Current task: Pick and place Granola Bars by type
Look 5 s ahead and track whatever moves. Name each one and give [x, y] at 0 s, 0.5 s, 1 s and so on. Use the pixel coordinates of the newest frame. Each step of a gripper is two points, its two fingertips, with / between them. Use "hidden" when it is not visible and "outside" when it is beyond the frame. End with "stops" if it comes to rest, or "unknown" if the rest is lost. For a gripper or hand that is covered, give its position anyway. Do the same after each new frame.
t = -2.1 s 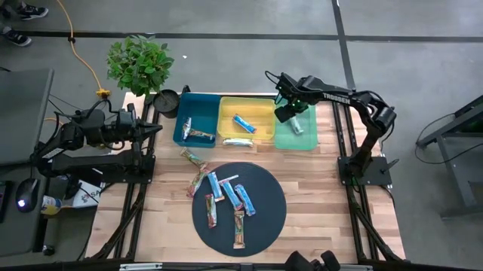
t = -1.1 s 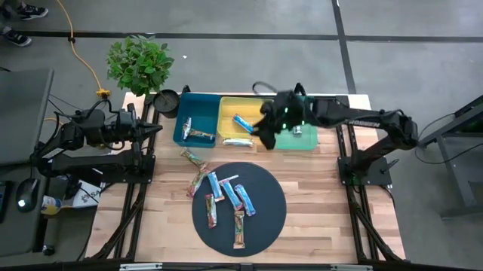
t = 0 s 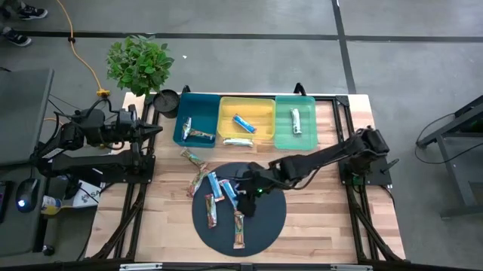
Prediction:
blue granola bar: hidden [244, 199] [244, 199] [244, 200] [241, 200] [238, 200] [225, 187] [211, 164] [203, 142] [201, 136] [199, 133]
robot's left gripper: [163, 129]/[163, 129] [163, 135]/[163, 135] [163, 139]/[163, 139] [163, 139]/[163, 139] [163, 139]/[163, 139] [163, 139]/[163, 139] [164, 139]/[164, 139] [173, 141]/[173, 141] [192, 142]/[190, 148] [198, 134]/[195, 146] [205, 129]/[202, 142]
robot's right gripper: [233, 199]/[236, 191] [235, 191]/[241, 185] [242, 201]/[248, 196] [244, 203]/[250, 198] [240, 203]/[245, 199] [237, 202]/[239, 200] [227, 199]/[228, 198] [210, 165]/[211, 164] [208, 148]/[209, 147] [207, 147]/[208, 146] [205, 142]/[206, 141]

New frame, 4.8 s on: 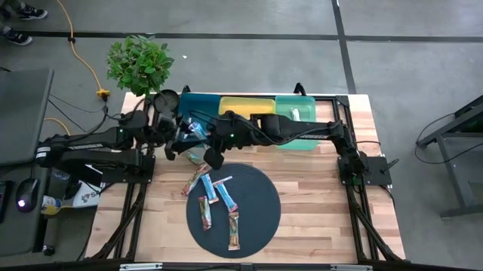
blue granola bar: [199, 132] [199, 133] [198, 134] [197, 133] [195, 129] [193, 124] hidden hidden hidden [204, 122] [204, 122]
robot's left gripper: [204, 130]/[201, 142] [210, 129]/[206, 141] [210, 131]/[208, 138] [209, 133]/[208, 136] [210, 133]/[209, 136] [209, 126]/[210, 127] [195, 109]/[196, 110] [200, 112]/[201, 113] [202, 114]/[207, 117] [204, 115]/[208, 121] [181, 118]/[180, 126]
robot's right gripper: [204, 142]/[205, 140] [204, 142]/[204, 140] [203, 143]/[204, 141] [204, 143]/[204, 142] [203, 145]/[205, 141] [217, 151]/[221, 145] [222, 154]/[225, 148] [222, 154]/[225, 148] [222, 154]/[225, 148] [222, 155]/[226, 150] [214, 154]/[217, 148]

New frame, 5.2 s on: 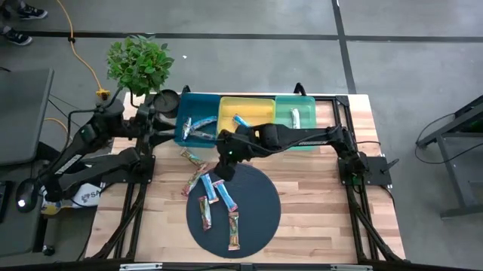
blue granola bar with pink end: [226, 196] [226, 196] [226, 196] [226, 196] [226, 196] [226, 196] [226, 196] [226, 197] [224, 198] [223, 199] [217, 194]
robot's left gripper: [177, 128]/[176, 137] [170, 132]/[169, 141] [170, 135]/[169, 144] [170, 135]/[168, 145] [170, 134]/[169, 143] stops
robot's right gripper: [220, 158]/[224, 152] [239, 197]/[243, 193] [224, 202]/[228, 197] [220, 197]/[227, 190] [207, 188]/[212, 180] [223, 192]/[230, 185] [220, 195]/[226, 189] [220, 198]/[228, 191] [220, 204]/[228, 197] [222, 203]/[226, 199] [220, 200]/[222, 198]

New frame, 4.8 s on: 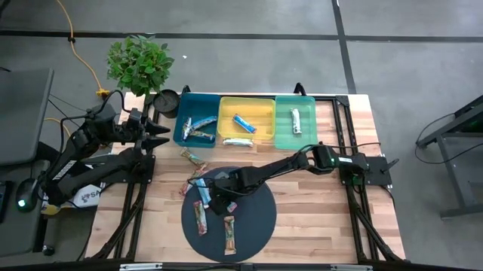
blue granola bar with pink end: [223, 199] [208, 187] [195, 174] [187, 162] [186, 162] [187, 160] [198, 141] [229, 110] [244, 113] [253, 120] [254, 120]
robot's right gripper: [223, 202]/[225, 200] [213, 192]/[216, 190] [201, 180]/[203, 178] [190, 168]/[191, 166] [193, 168]/[192, 167] [195, 166]/[193, 164] [200, 148]/[199, 146] [235, 112]/[237, 110] [249, 116]/[250, 113] [255, 122]/[256, 120] [254, 121]/[257, 115]

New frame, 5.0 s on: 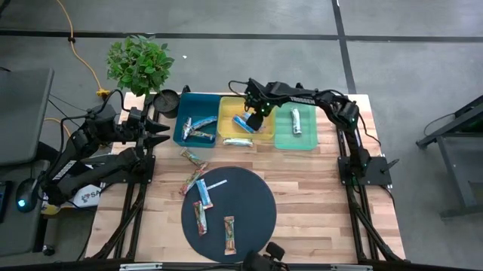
white granola bar: [238, 142] [238, 142] [238, 142] [238, 142] [238, 142] [238, 141] [238, 141] [238, 140] [238, 140] [231, 147] [225, 154]
robot's right gripper: [254, 121]/[257, 115] [228, 112]/[230, 109] [229, 152]/[229, 151] [239, 156]/[239, 151] [240, 151]/[239, 142] [240, 148]/[240, 139] [243, 150]/[243, 141] [243, 147]/[243, 139] [243, 146]/[243, 141] [243, 145]/[243, 145] [238, 151]/[238, 151]

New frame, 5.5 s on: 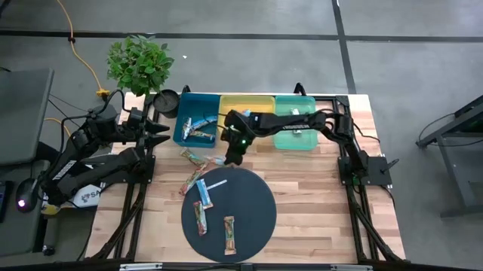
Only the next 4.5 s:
white granola bar: [219, 160] [212, 160] [212, 152] [241, 115] hidden [290, 135] stops
robot's right gripper: [224, 163]/[224, 163] [213, 162]/[213, 162] [209, 157]/[209, 157] [237, 115]/[237, 115] [295, 107]/[295, 107] [295, 129]/[295, 129] [293, 129]/[297, 128] [256, 116]/[260, 112] [240, 161]/[242, 154] [229, 196]/[235, 190]

